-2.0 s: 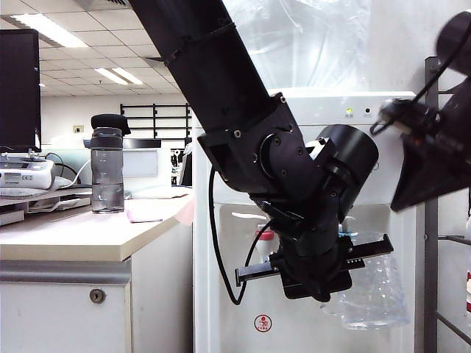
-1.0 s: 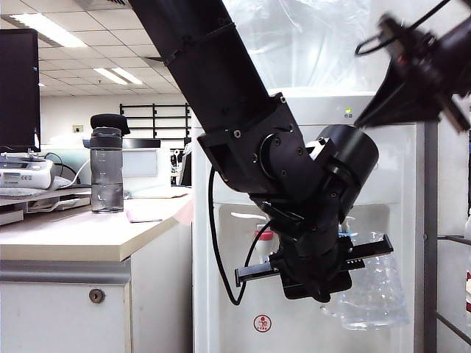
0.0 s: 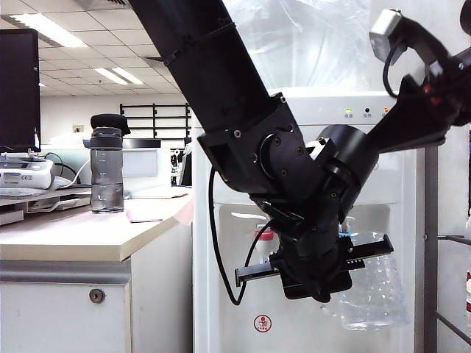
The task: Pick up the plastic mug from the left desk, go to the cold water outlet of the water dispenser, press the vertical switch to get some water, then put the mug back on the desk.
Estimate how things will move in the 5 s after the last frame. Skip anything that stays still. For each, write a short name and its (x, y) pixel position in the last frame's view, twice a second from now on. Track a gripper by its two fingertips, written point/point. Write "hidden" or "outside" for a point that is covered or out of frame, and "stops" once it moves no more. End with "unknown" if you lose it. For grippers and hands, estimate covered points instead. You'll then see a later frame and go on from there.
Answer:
robot's right gripper: (355, 154)/(355, 154) (355, 171)/(355, 171) (354, 192)/(354, 192) (352, 195)/(352, 194) (348, 209)/(348, 209) (349, 217)/(350, 217) (346, 214)/(346, 214) (343, 224)/(343, 224) (344, 225)/(344, 225) (347, 229)/(347, 229) (348, 231)/(348, 231)

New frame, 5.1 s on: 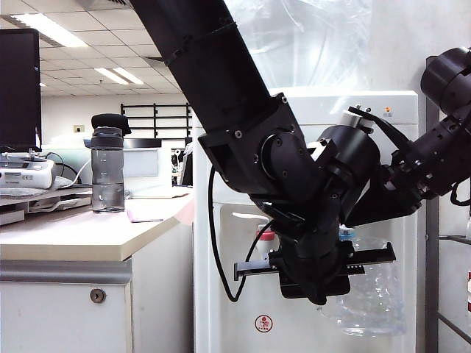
robot's right gripper: (348, 231)/(348, 231) (349, 232)/(349, 232) (351, 235)/(351, 235) (352, 236)/(353, 236) (354, 238)/(354, 237) (354, 238)/(354, 238) (354, 238)/(354, 238) (354, 236)/(354, 235) (359, 222)/(359, 222) (365, 200)/(365, 200) (369, 195)/(369, 194)

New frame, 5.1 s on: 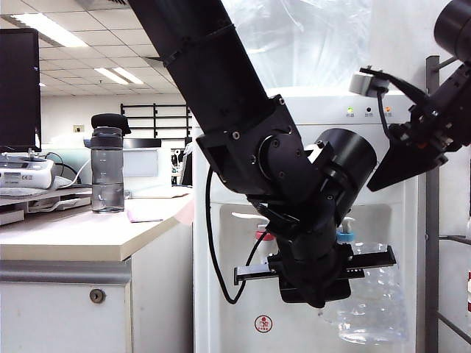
clear plastic mug: (368, 294) (368, 297) (368, 298) (374, 295) (382, 289) (407, 251) (417, 179) (417, 113) (405, 43) hidden hidden
robot's left gripper: (330, 299)/(333, 299) (330, 300)/(333, 300) (328, 306)/(331, 306) (329, 307)/(332, 307) (339, 295)/(342, 295) (359, 260)/(363, 259) (367, 188)/(371, 187) (367, 123)/(370, 122) (355, 46)/(358, 44) outside outside
robot's right gripper: (370, 192)/(371, 192) (361, 151)/(362, 151) (361, 147)/(361, 147) (363, 146)/(364, 146) (367, 145)/(367, 145) (367, 126)/(367, 126) (381, 48)/(382, 48) outside outside outside outside

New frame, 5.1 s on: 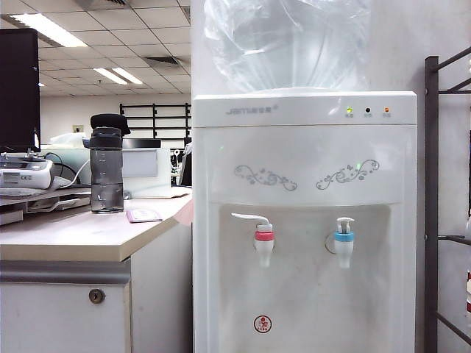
clear plastic mug: hidden (128, 15) (99, 82) (109, 194) (103, 205) (96, 204) (98, 204) (93, 204) (81, 204) stops
robot's left gripper: outside (98, 6)/(101, 6) (64, 82)/(67, 82) (83, 195)/(85, 195) (57, 206)/(59, 206) (59, 206)/(76, 203) (57, 213)/(77, 210) (53, 205)/(66, 203) (28, 138)/(30, 137) outside outside

